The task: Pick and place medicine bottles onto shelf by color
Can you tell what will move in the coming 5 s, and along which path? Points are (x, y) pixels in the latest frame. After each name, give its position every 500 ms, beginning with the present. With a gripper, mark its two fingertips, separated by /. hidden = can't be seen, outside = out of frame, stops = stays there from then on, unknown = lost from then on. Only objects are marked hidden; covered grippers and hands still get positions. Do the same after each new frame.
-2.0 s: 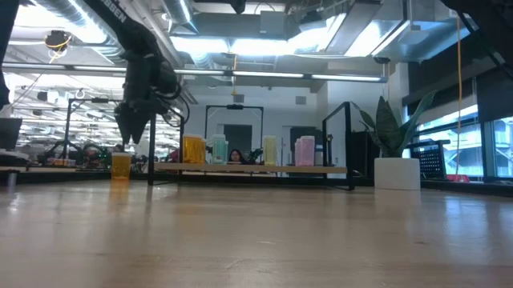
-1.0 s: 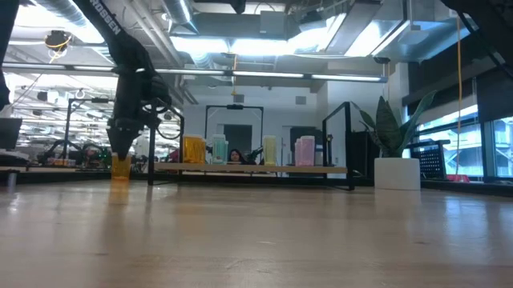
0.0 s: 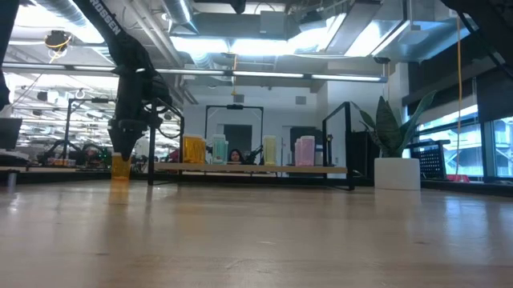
left gripper: (120, 159)/(126, 161) (121, 160)/(128, 161) (121, 161)/(129, 163) (121, 162)/(129, 164) (122, 162)/(131, 164) (124, 162)/(133, 163) (129, 155)/(138, 157) (126, 141)/(137, 142) (122, 138)/(137, 140) (118, 138)/(137, 141) (116, 138)/(142, 141)

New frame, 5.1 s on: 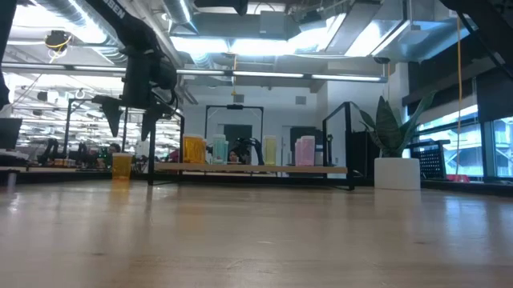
left gripper: (115, 138)/(143, 142) (123, 140)/(149, 141) (131, 141)/(147, 141) (130, 145)/(136, 143) (130, 145)/(133, 144) (125, 150)/(134, 153) (124, 157)/(132, 161) (121, 160)/(129, 163) stops
right gripper: (195, 3)/(197, 0) (195, 3)/(197, 0) (195, 3)/(197, 0) (196, 5)/(197, 0) (196, 5)/(197, 0) (196, 5)/(197, 0) (196, 5)/(197, 0) (196, 5)/(197, 0) (197, 9)/(197, 0) (199, 12)/(196, 0) (200, 14)/(196, 1)

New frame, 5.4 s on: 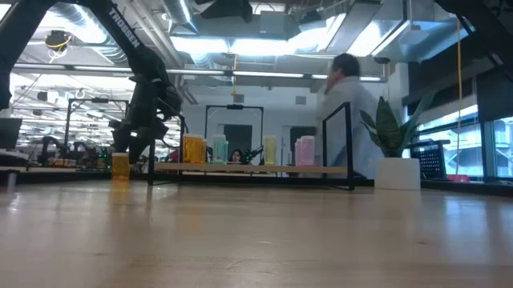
orange medicine bottle: (121, 166) (121, 166) (120, 166) (119, 160) (115, 144) (111, 123) (114, 100) (115, 76) (118, 56) (152, 74) (175, 98)
left gripper: (119, 160)/(132, 164) (119, 160)/(132, 164) (119, 160)/(130, 164) (119, 152)/(130, 156) (116, 137)/(126, 141) (112, 116)/(122, 121) (113, 92)/(125, 97) (112, 66)/(126, 70) (111, 43)/(126, 47) (147, 61)/(159, 65) (174, 87)/(181, 91)
right gripper: (200, 16)/(196, 2) (200, 16)/(196, 2) (200, 16)/(196, 2) (200, 16)/(196, 2) (203, 19)/(197, 5) (209, 24)/(203, 11) (219, 21)/(215, 6) (221, 19)/(216, 5) (235, 34)/(228, 24) (238, 36)/(231, 26) (240, 37)/(234, 26)

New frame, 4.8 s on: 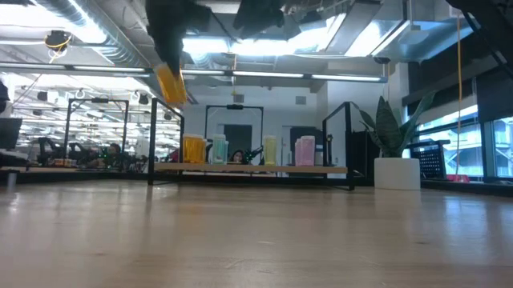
orange medicine bottle: (171, 84) (181, 115) (182, 130) (181, 139) (184, 140) (183, 144) stops
left gripper: (167, 71)/(176, 75) (181, 106)/(187, 109) (185, 122)/(189, 125) (185, 131)/(189, 133) (187, 132)/(191, 134) (186, 136)/(190, 138) (185, 138)/(188, 140) (181, 122)/(185, 125) (174, 92)/(178, 95) (168, 66)/(172, 69) outside
right gripper: (240, 38)/(233, 26) (241, 37)/(235, 26) (241, 36)/(234, 25) (240, 36)/(233, 25) (239, 35)/(232, 24) (239, 35)/(232, 24) (239, 35)/(232, 24) (239, 35)/(232, 24) (239, 35)/(232, 24) (238, 34)/(231, 23) (232, 28)/(224, 17)

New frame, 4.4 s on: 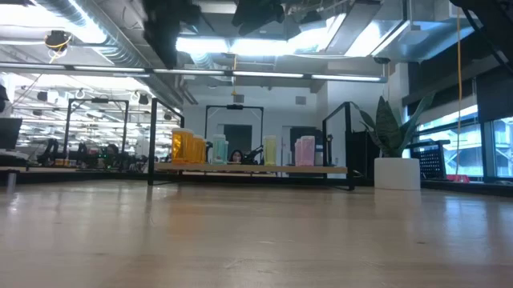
left gripper: (168, 66)/(172, 69) outside outside outside outside outside outside (132, 47)/(128, 49) (142, 74)/(139, 77) (147, 85)/(143, 88) (147, 86)/(143, 88)
right gripper: (239, 34)/(232, 24) (233, 29)/(225, 18) (226, 24)/(218, 12) (221, 20)/(211, 6) outside outside outside outside (393, 12)/(397, 10) (400, 23)/(404, 20) (406, 42)/(409, 39)

